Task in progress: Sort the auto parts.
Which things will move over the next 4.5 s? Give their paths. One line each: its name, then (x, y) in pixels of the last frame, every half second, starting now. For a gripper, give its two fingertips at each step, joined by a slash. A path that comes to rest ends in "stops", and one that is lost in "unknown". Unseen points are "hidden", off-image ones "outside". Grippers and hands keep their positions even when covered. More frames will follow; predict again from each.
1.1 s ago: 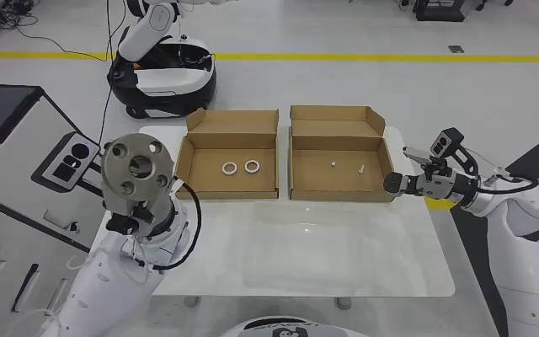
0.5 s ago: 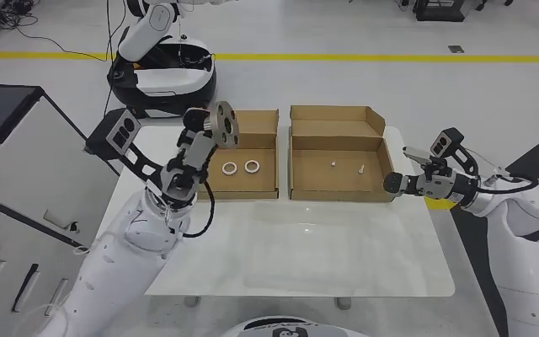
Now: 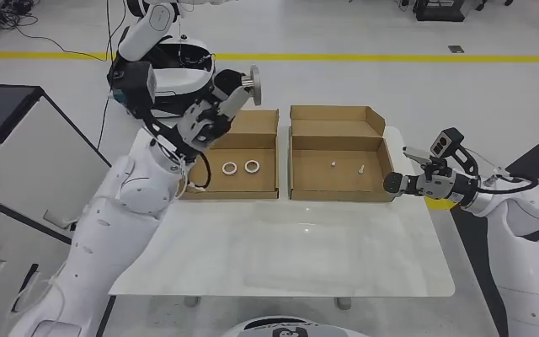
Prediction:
metal flange hub with holes: (252, 85) (259, 115) (244, 131) (226, 146) (215, 160) (211, 166) (209, 170) (208, 172) (209, 173) hidden
robot's left gripper: (245, 77)/(248, 87) (253, 108)/(259, 116) (243, 126)/(249, 132) (218, 138)/(224, 144) (209, 156)/(215, 161) (208, 159)/(213, 164) (207, 165)/(212, 170) (201, 161)/(216, 176) (201, 140)/(230, 170) (227, 151)/(251, 189)

